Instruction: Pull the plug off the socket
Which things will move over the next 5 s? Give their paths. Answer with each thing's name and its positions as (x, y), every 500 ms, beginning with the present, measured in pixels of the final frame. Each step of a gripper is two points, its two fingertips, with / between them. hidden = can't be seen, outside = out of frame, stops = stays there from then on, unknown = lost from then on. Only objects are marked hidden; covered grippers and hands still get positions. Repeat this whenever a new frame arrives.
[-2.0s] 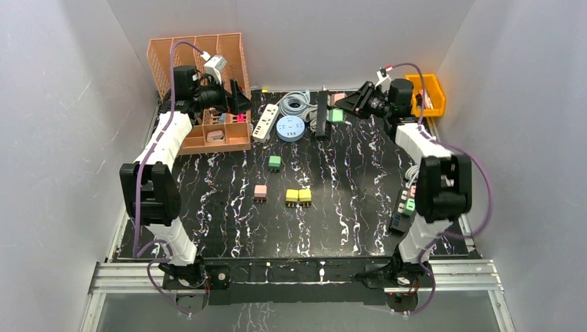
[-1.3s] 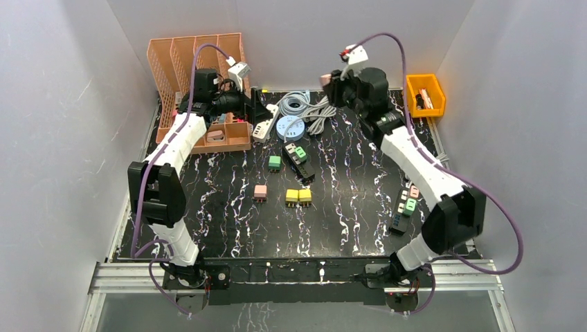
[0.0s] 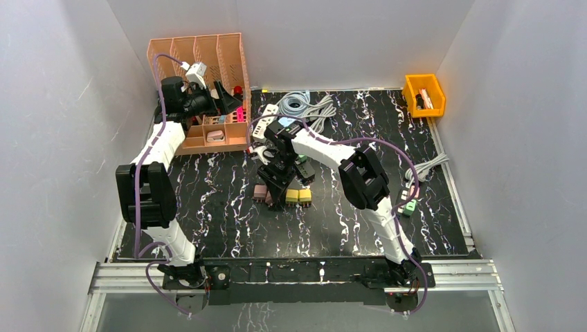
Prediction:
robot's right gripper: (274, 201)/(280, 194) (270, 196)/(278, 187) (275, 198)/(283, 189) (273, 197)/(279, 192) (271, 194)/(277, 190) (270, 192)/(276, 189) (268, 189)/(275, 187) (265, 193)/(273, 191) (260, 198)/(273, 194) (274, 148)/(284, 139) (303, 111)/(314, 106)

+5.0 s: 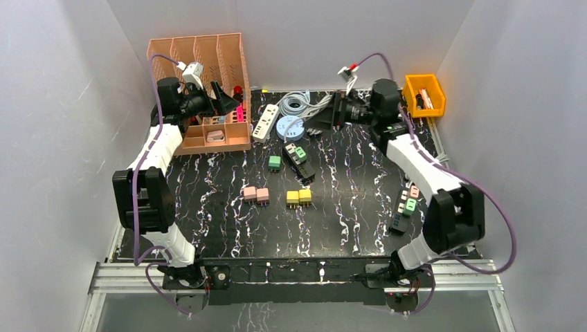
black power strip: (298, 162) (298, 162) (298, 162) (298, 162) (298, 162) (298, 162) (299, 158) (314, 130) (315, 130) (315, 120) (313, 128)
green plug: (300, 153) (300, 153) (300, 153) (300, 153) (300, 153) (300, 153) (302, 150) (318, 123) (319, 123) (318, 116) (312, 141)
robot's left gripper: (221, 103)/(239, 102) (221, 102)/(239, 101) (225, 100)/(241, 101) (227, 99)/(242, 100) (227, 100)/(242, 101) (238, 115)/(255, 113) (266, 129)/(284, 125) (285, 122)/(302, 118) (308, 125)/(314, 123) (310, 111)/(315, 110) (281, 108)/(297, 104)
robot's right gripper: (301, 124)/(307, 120) (316, 92)/(345, 88) (300, 151)/(312, 151) (303, 113)/(326, 107) (295, 153)/(313, 144) (295, 158)/(308, 151) (305, 150)/(310, 148) (316, 126)/(322, 125) (318, 125)/(324, 123) (317, 116)/(322, 114) (305, 151)/(309, 149)

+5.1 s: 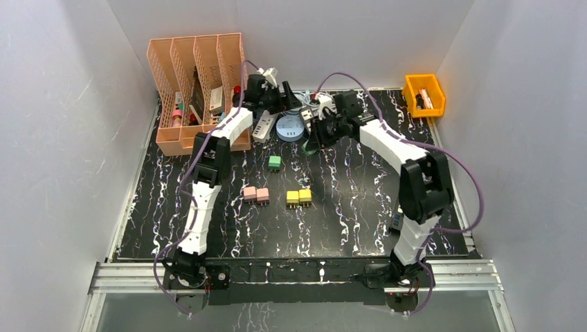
green plug: (310, 148) (296, 155) (292, 164) (294, 164) stops
robot's left gripper: (288, 108)/(302, 104) (245, 87)/(263, 81) (227, 103)/(244, 95) (222, 114)/(241, 108) (251, 147)/(270, 145) (257, 157)/(273, 154) (260, 160)/(273, 157) (264, 162)/(276, 160) (267, 162)/(276, 160) (260, 164)/(269, 162) (265, 162)/(275, 160)
robot's right gripper: (307, 147)/(312, 146) (290, 153)/(293, 151) (287, 165)/(292, 163) (287, 157)/(298, 153) (292, 152)/(301, 152) (293, 159)/(299, 161) (294, 160)/(300, 161) (293, 163)/(301, 165) (293, 162)/(296, 163) (302, 161)/(305, 162) (304, 163)/(307, 164)

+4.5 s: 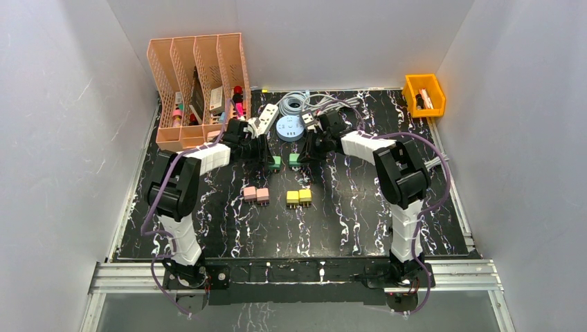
green plug: (295, 160) (297, 162) (298, 164) (300, 166) (301, 166) (302, 167) (303, 167) (304, 167) (309, 169) (318, 173) (325, 182)
green plug: (274, 162) (275, 163) (275, 164) (276, 165) (275, 165) (275, 165) (275, 165) (270, 165) (256, 168) (237, 177) (225, 188)
robot's left gripper: (263, 163)/(273, 161) (260, 164)/(271, 162) (268, 163)/(279, 161) (270, 162)/(284, 163) (270, 162)/(281, 164) (270, 162)/(280, 164) (270, 162)/(280, 164) (268, 162)/(278, 163) (261, 163)/(271, 164) (241, 171)/(252, 170) (224, 180)/(234, 178)
robot's right gripper: (299, 160)/(302, 161) (304, 163)/(307, 164) (303, 163)/(309, 165) (306, 165)/(318, 167) (304, 157)/(316, 158) (292, 155)/(306, 154) (295, 164)/(309, 161) (297, 168)/(310, 164) (300, 170)/(310, 167) (308, 172)/(318, 170) (317, 178)/(327, 177)

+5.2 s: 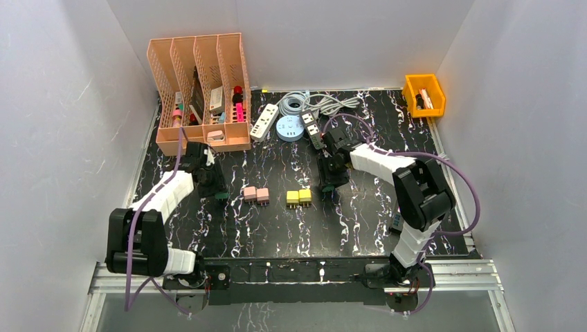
green plug: (327, 186) (328, 192) (323, 194) stops
green plug: (221, 194) (223, 202) (226, 205) (229, 202) (231, 197) (233, 196) stops
robot's left gripper: (216, 193)/(226, 190) (217, 203)/(228, 199) (220, 211)/(231, 207) (222, 198)/(233, 195) (227, 196)/(238, 194) (228, 196)/(238, 194) (228, 197)/(241, 194) (227, 189)/(242, 187) (221, 186)/(227, 184) (228, 192)/(234, 190) (227, 193)/(232, 191)
robot's right gripper: (322, 187)/(333, 186) (323, 193)/(334, 192) (317, 194)/(327, 193) (315, 195)/(325, 194) (315, 197)/(325, 197) (317, 197)/(328, 196) (316, 197)/(331, 196) (315, 189)/(331, 188) (329, 186)/(342, 188) (324, 187)/(335, 188) (322, 187)/(332, 188)

